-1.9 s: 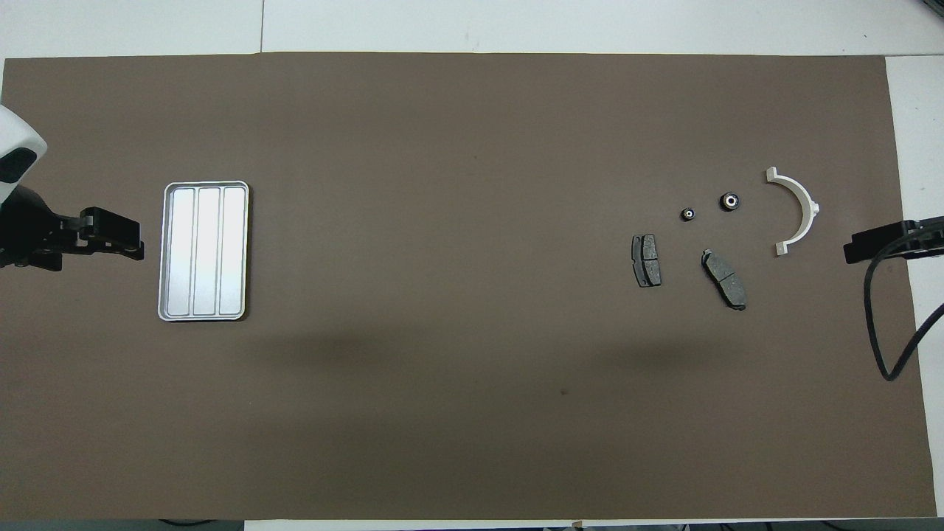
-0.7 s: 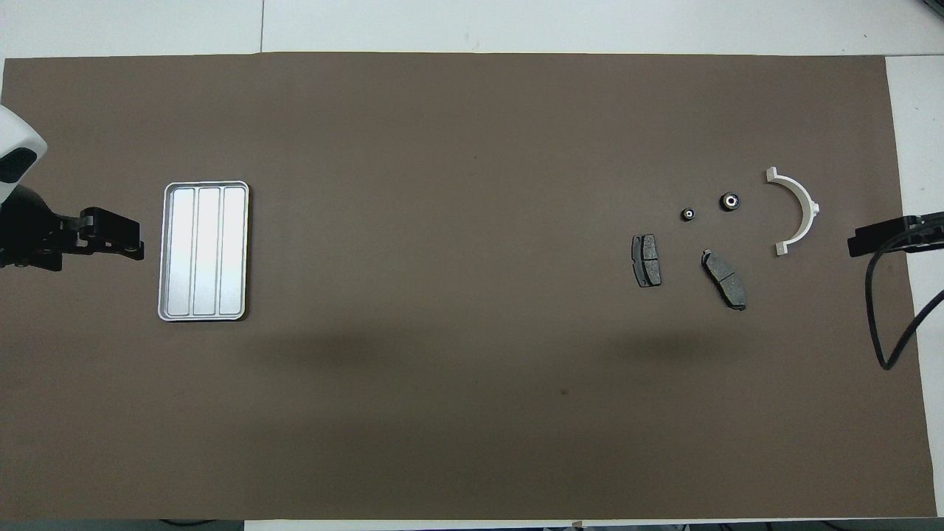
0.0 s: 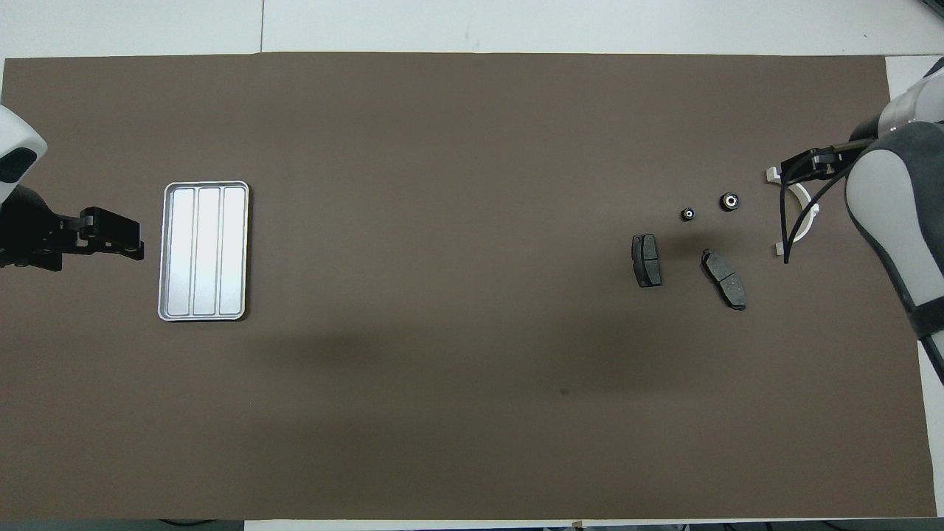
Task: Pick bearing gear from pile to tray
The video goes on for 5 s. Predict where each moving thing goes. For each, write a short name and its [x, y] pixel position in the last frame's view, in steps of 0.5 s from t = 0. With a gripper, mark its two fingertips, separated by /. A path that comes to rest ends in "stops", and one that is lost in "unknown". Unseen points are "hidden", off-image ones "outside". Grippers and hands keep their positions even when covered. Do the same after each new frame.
robot's right gripper: [839, 170]/[781, 177] [798, 163]/[747, 169] [772, 170]/[723, 177] [762, 186]/[715, 192] [759, 194]/[713, 200] [756, 200]/[711, 206] [746, 202]/[714, 206] [744, 190]/[725, 193] [693, 168]/[670, 168] [528, 248]/[506, 243] [479, 276]/[459, 270]

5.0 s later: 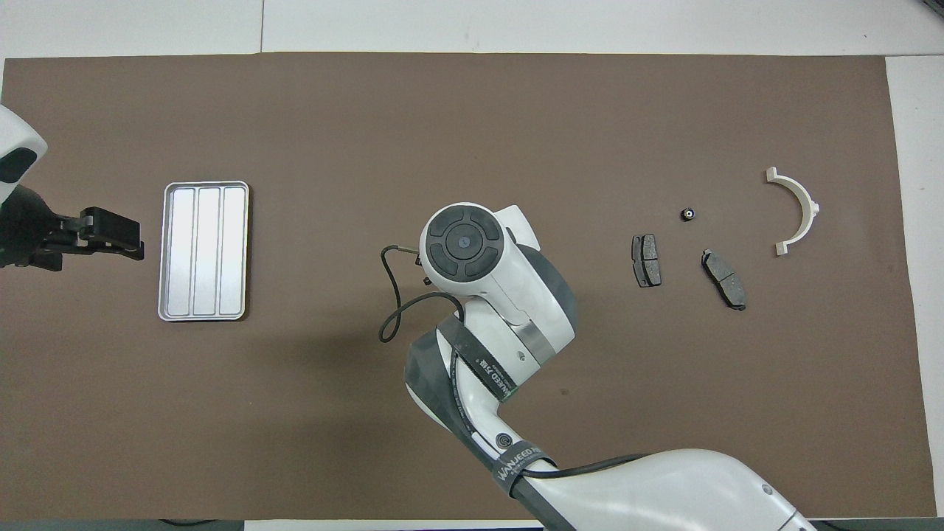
robot's left gripper: [135, 250]/[57, 261] [135, 250]/[57, 261] [135, 250]/[57, 261] [135, 252]/[57, 263] [178, 238]/[105, 262] [299, 229]/[241, 262] [404, 228]/[356, 261] [469, 226]/[427, 258] [487, 256]/[446, 284] [494, 258]/[453, 285] [496, 264]/[461, 287]
robot's right gripper: [477, 276]/[458, 270] [479, 280]/[461, 274] [485, 286]/[467, 280] [531, 270]/[490, 255] [676, 194]/[627, 192] [710, 184]/[666, 194] [724, 189]/[683, 200] [723, 197]/[683, 208] [715, 202]/[676, 213] [709, 204]/[670, 215] [697, 209]/[674, 216]

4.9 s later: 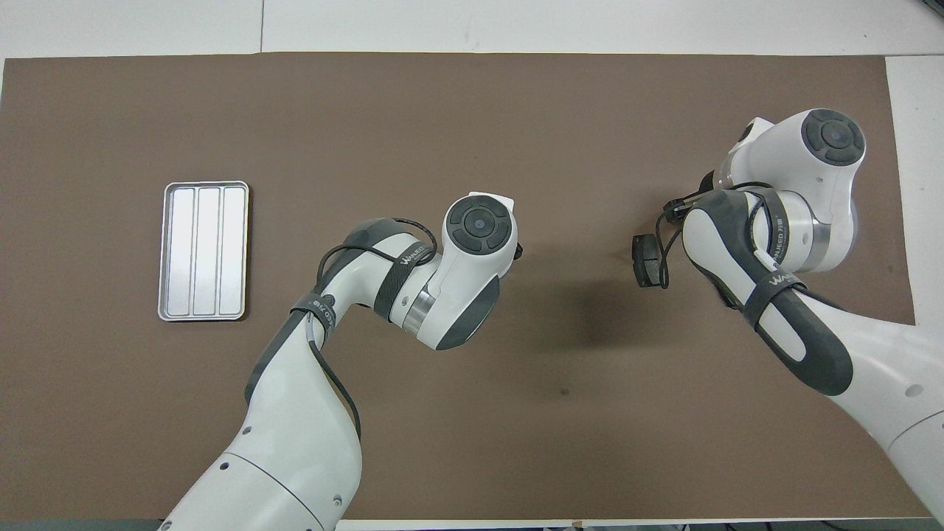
large black bearing gear: hidden hidden hidden [329, 279] [248, 279] [220, 281] [223, 289] [224, 291] [224, 292] [224, 292] hidden
robot's left gripper: [497, 264]/[458, 289] [487, 270]/[472, 280] [451, 258]/[435, 268] [341, 270]/[322, 278] [234, 274]/[214, 278] [224, 274]/[205, 277] [229, 283]/[210, 286] [232, 285]/[211, 289] [237, 274]/[191, 282] [296, 254]/[244, 272] [396, 250]/[348, 278]
robot's right gripper: [702, 208]/[671, 216] [687, 208]/[676, 211] [704, 181]/[691, 185] [659, 184]/[644, 185] [516, 241]/[501, 238] [472, 279]/[459, 276] [474, 285]/[461, 283] [474, 287]/[462, 285] [496, 278]/[451, 268] [630, 180]/[568, 174] [811, 163]/[741, 173]

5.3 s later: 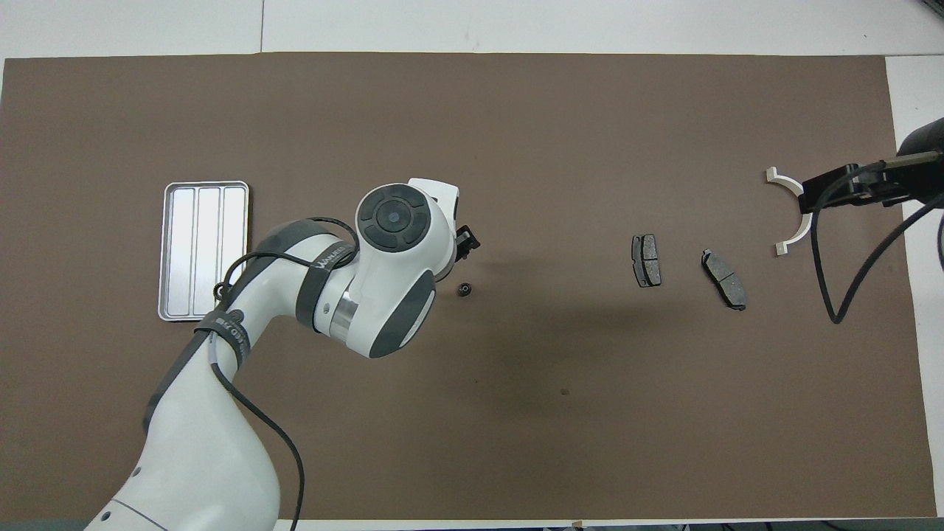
small black bearing gear: [465, 289] [465, 289] hidden hidden hidden hidden hidden [205, 246] [198, 249] [186, 249] [185, 249]
robot's left gripper: [458, 252]/[413, 281] [480, 258]/[436, 285] [480, 277]/[444, 298] [477, 279]/[445, 297] [468, 286]/[457, 293] [434, 281]/[423, 287] [302, 252]/[288, 258] [211, 240]/[198, 244] [201, 243]/[189, 247] [194, 243]/[181, 247] [189, 242]/[176, 246]
robot's right gripper: [885, 197]/[806, 204] [886, 223]/[810, 228] [902, 221]/[823, 226] stops

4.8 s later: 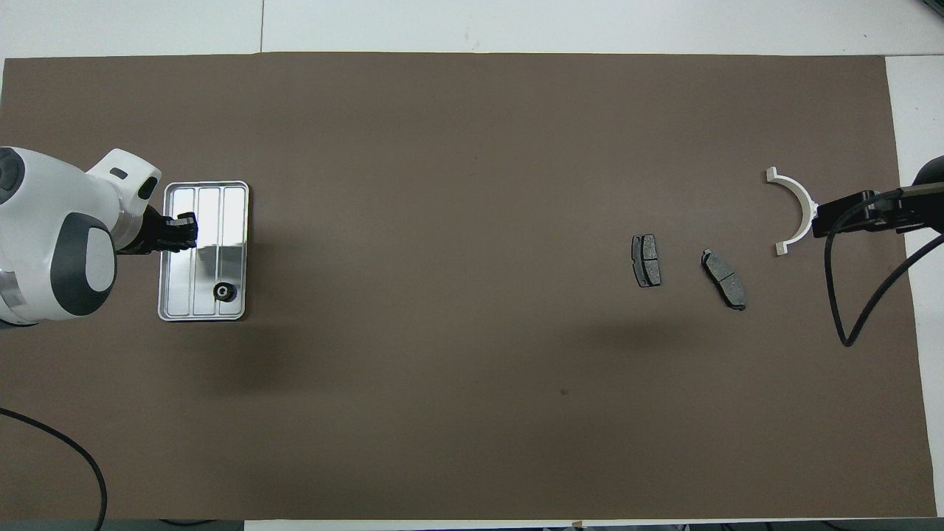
robot's left gripper: [189, 240]/[175, 244] [192, 245]/[179, 249] [191, 249]/[178, 253] [194, 253]/[181, 257] [204, 248]/[169, 260] [174, 225]/[117, 246] [130, 257]/[64, 281] [112, 281]/[41, 307] [121, 262]/[53, 287] [120, 239]/[52, 264] [123, 238]/[54, 262]

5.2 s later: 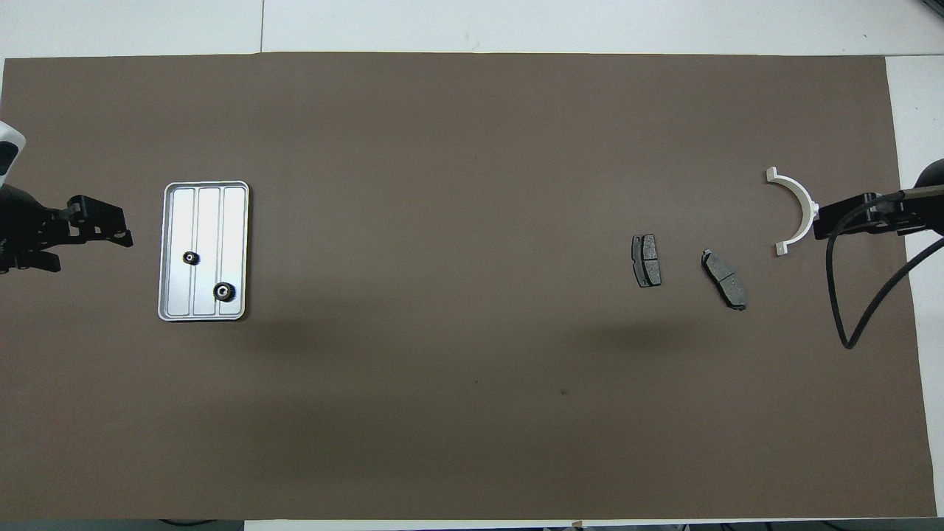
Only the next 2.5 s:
robot's left gripper: [123, 238]/[54, 261] [132, 237]/[62, 259] [141, 235]/[71, 256] [149, 229]/[79, 249] [143, 226]/[72, 244] [142, 227]/[71, 242]

